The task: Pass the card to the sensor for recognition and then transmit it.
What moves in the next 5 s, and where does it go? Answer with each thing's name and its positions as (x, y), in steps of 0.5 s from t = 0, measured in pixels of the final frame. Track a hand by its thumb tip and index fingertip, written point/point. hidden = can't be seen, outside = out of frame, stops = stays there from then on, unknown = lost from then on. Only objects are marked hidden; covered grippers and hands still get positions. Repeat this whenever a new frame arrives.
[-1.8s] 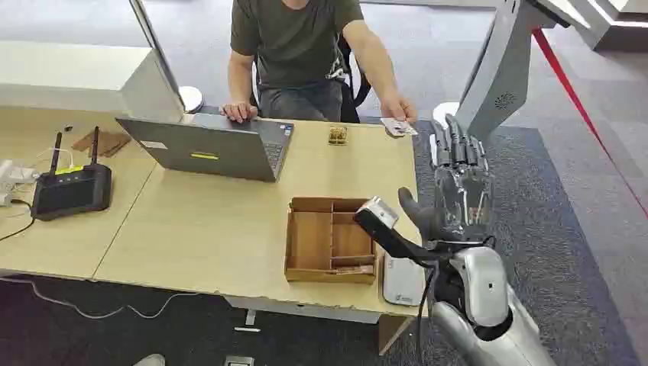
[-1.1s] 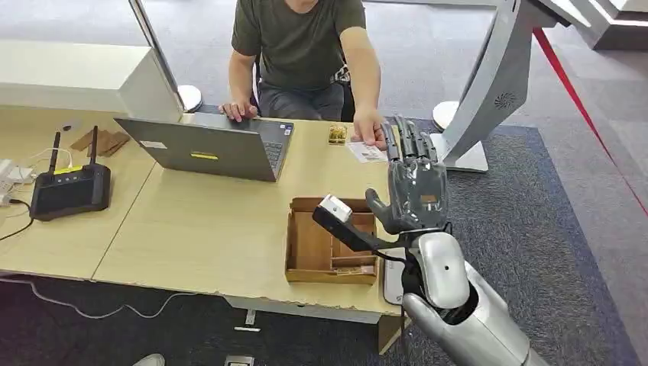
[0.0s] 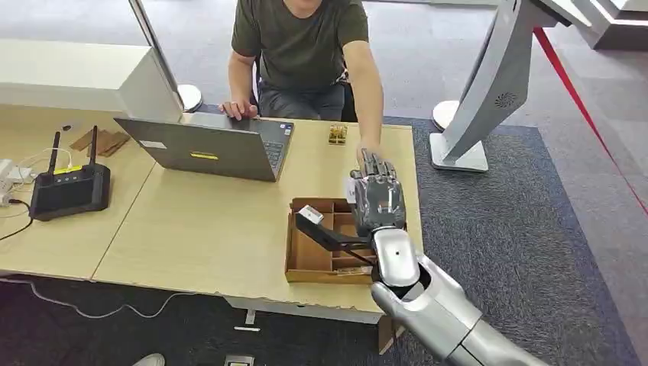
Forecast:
white ID card: (362, 189) (368, 187) (370, 200) (415, 227) (442, 246) (429, 264) (417, 273) (411, 278) (409, 272) (408, 244) (379, 208)
robot hand: (356, 202)/(353, 172) (359, 196)/(355, 179) (364, 204)/(357, 188) (415, 231)/(407, 221) (444, 251)/(435, 241) (430, 268)/(421, 259) (415, 277)/(407, 269) (408, 282)/(400, 274) (407, 275)/(399, 267) (409, 245)/(401, 235) (379, 210)/(371, 199)
human hand on the right: (361, 174)/(371, 180) (360, 172)/(370, 178) (366, 146)/(373, 152) (356, 137)/(365, 149) (353, 136)/(366, 151) (352, 136)/(367, 152) (353, 136)/(368, 152) (353, 136)/(368, 152) (353, 136)/(368, 152) (353, 136)/(368, 152) (339, 126)/(355, 145)

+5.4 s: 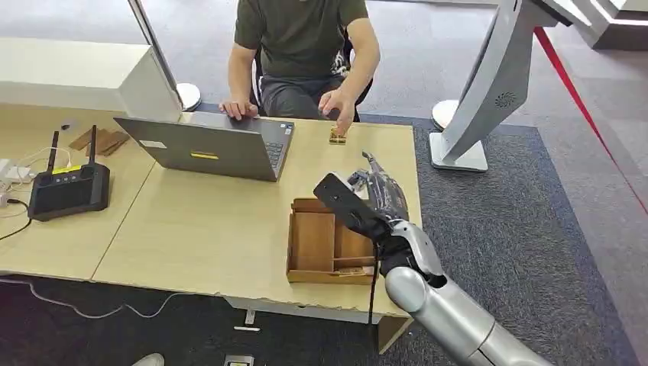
white ID card: (355, 191) (353, 190) (339, 167) (336, 131) (361, 126) (361, 135) stops
robot hand: (354, 192)/(348, 181) (355, 194)/(348, 184) (349, 196)/(351, 175) (341, 195)/(354, 157) (340, 198)/(355, 155) (335, 224)/(358, 160) (331, 285)/(352, 210) (332, 296)/(342, 224) (334, 302)/(339, 235) (335, 305)/(336, 242) (334, 306)/(332, 245)
human hand on the right: (322, 111)/(337, 135) (330, 150)/(337, 175) (331, 150)/(336, 164) (333, 119)/(338, 133) (357, 119)/(363, 127) (354, 126)/(361, 133) (351, 134)/(360, 140) (354, 139)/(363, 146) stops

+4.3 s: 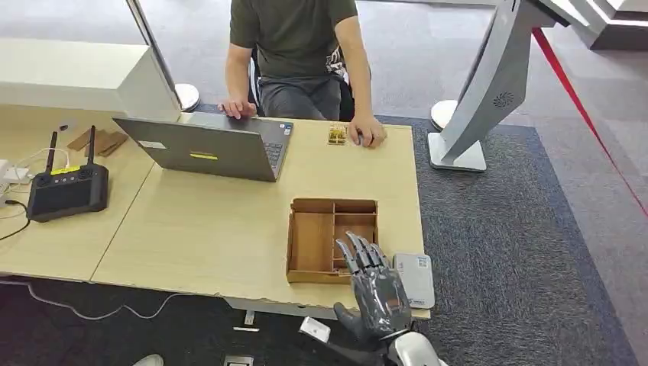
robot hand: (336, 305)/(338, 241) (334, 306)/(334, 244) (333, 306)/(329, 246) (331, 306)/(326, 249) (337, 304)/(332, 246) (341, 300)/(335, 244) (343, 298)/(337, 244) (344, 299)/(339, 244) (346, 297)/(342, 242) (348, 294)/(344, 238) (349, 291)/(345, 236)

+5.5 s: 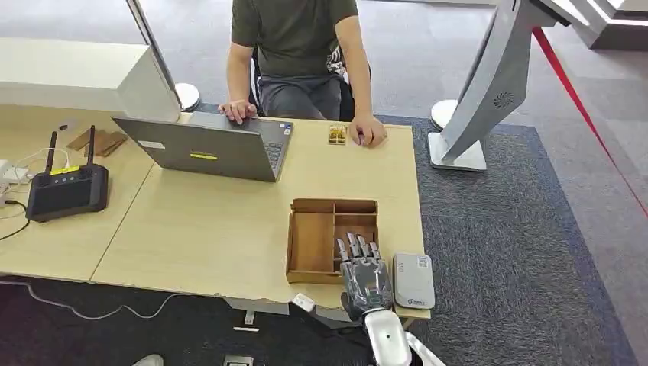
beige card: (354, 270) (354, 270) (354, 270) (355, 268) (356, 266) (357, 257) (358, 233) (345, 204) (336, 197) (323, 200) (314, 187)
robot hand: (344, 294)/(339, 240) (346, 294)/(341, 241) (350, 291)/(346, 238) (351, 282)/(346, 242) (351, 273)/(346, 246) (354, 259)/(350, 241) (355, 235)/(351, 218) (344, 205)/(338, 189) (334, 198)/(327, 181) (321, 201)/(314, 185) (314, 211)/(308, 172)
human hand on the right: (355, 140)/(366, 146) (355, 140)/(366, 146) (355, 140)/(366, 146) (355, 140)/(366, 146) (355, 140)/(366, 146) (355, 140)/(366, 146) (356, 139)/(366, 145) (354, 137)/(362, 143) (331, 134)/(339, 145) (312, 168)/(322, 179) (308, 168)/(317, 180)

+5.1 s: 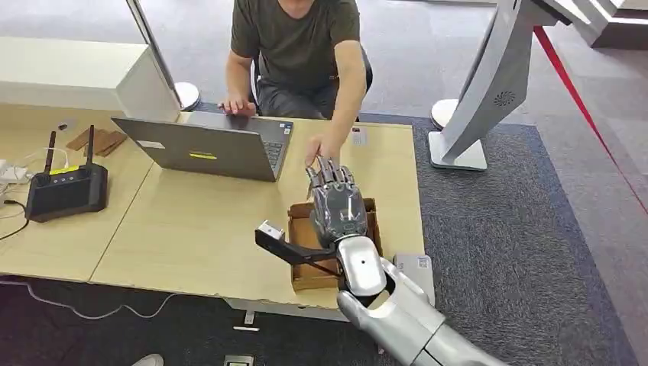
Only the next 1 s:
beige card: (312, 184) (359, 104) (367, 125)
robot hand: (313, 213)/(308, 169) (363, 213)/(392, 157) (470, 306)/(510, 286)
human hand on the right: (308, 166)/(317, 178) (353, 103)/(357, 110) (359, 112)/(367, 118)

